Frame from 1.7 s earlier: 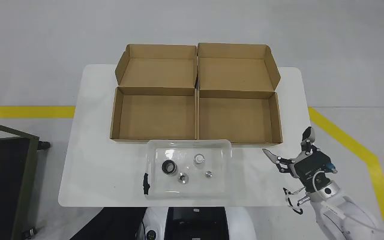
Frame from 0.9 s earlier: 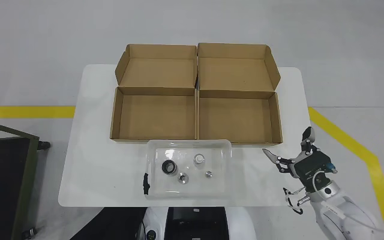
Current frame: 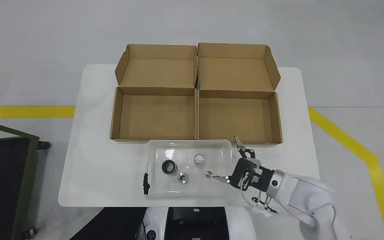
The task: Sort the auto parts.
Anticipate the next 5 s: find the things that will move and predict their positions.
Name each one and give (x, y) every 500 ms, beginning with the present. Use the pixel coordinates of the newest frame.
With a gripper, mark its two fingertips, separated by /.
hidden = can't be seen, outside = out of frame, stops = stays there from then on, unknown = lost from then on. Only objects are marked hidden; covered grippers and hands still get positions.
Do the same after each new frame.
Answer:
white spray bottle: (199, 160) (199, 160) (199, 160) (199, 160) (198, 161) (194, 152) (190, 144) (192, 134) (214, 114) (226, 114) (223, 119)
robot's right gripper: (213, 179)/(232, 138) (197, 189)/(208, 146) (195, 184)/(204, 146) (195, 175)/(202, 149) (194, 168)/(197, 154) (190, 169)/(193, 155) (182, 168)/(186, 152) (186, 140)/(193, 121) (207, 123)/(216, 101) (233, 129)/(242, 101) (219, 130)/(226, 105)

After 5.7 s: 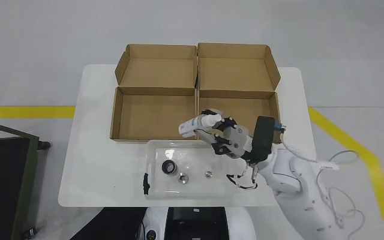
white spray bottle: (199, 125) (205, 119) (215, 113) (212, 111) (211, 110) hidden (212, 119) stops
robot's right gripper: (195, 130)/(202, 114) (201, 122)/(208, 111) (209, 114)/(217, 105) (205, 110)/(214, 102) (204, 112)/(212, 104) (200, 119)/(213, 107) (195, 126)/(221, 96) (186, 159)/(204, 117) (193, 184)/(203, 139) (205, 186)/(211, 145) (208, 186)/(211, 153)

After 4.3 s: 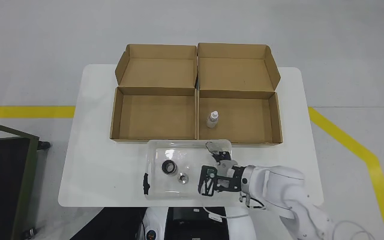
metal plug with yellowish cap: hidden hidden hidden (208, 175) (201, 172) (192, 170) (182, 167) (187, 153) (191, 139) (186, 142) (182, 145)
robot's right gripper: (200, 187)/(208, 144) (206, 186)/(211, 151) (209, 185)/(211, 156) (207, 184)/(208, 162) (207, 177)/(207, 169) (199, 173)/(199, 168) (181, 169)/(183, 163) (185, 147)/(188, 140) (190, 144)/(194, 134) (184, 151)/(188, 139) (181, 144)/(185, 134)

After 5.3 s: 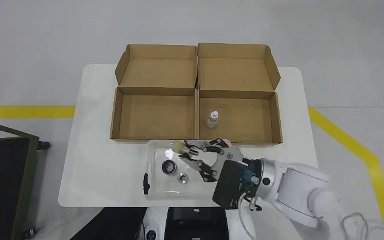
metal plug with yellowish cap: (182, 148) (185, 142) (184, 141) (188, 139) (205, 130) (222, 120) (235, 113) hidden hidden hidden hidden
robot's right gripper: (181, 153)/(184, 144) (184, 145)/(187, 138) (184, 145)/(187, 137) (184, 145)/(187, 137) (193, 124)/(196, 118) (215, 112)/(218, 106) (234, 117)/(237, 112) (232, 122)/(235, 117) (227, 124)/(230, 120) (226, 127)/(228, 122) (219, 133)/(231, 110)

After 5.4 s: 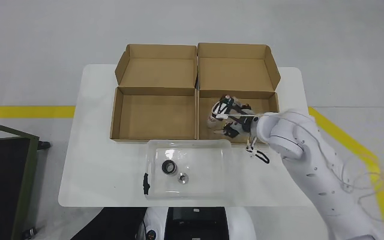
silver flange nut: (183, 178) (183, 178) (183, 178) (183, 178) (183, 178) (183, 178) hidden hidden hidden (185, 158) (189, 143)
robot's right gripper: (215, 134)/(235, 101) (203, 155)/(220, 115) (187, 181)/(192, 137) (184, 187)/(185, 150) (186, 184)/(187, 156) (184, 188)/(184, 165) (180, 188)/(181, 169) (180, 183)/(180, 171) (183, 175)/(183, 162) (180, 166)/(182, 152) (178, 151)/(181, 136)

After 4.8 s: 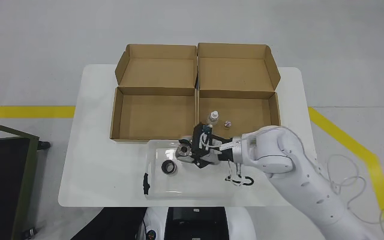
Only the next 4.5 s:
silver flange nut: (184, 150) (196, 133) (209, 116) (223, 106) (217, 108) (198, 116) (186, 120) (180, 121) hidden hidden
robot's right gripper: (178, 158)/(180, 144) (183, 140)/(187, 124) (197, 125)/(202, 107) (213, 116)/(218, 99) (209, 115)/(214, 98) (187, 125)/(191, 111) (179, 126)/(184, 114) (174, 125)/(180, 114) (172, 124)/(178, 114) (175, 128)/(181, 118)

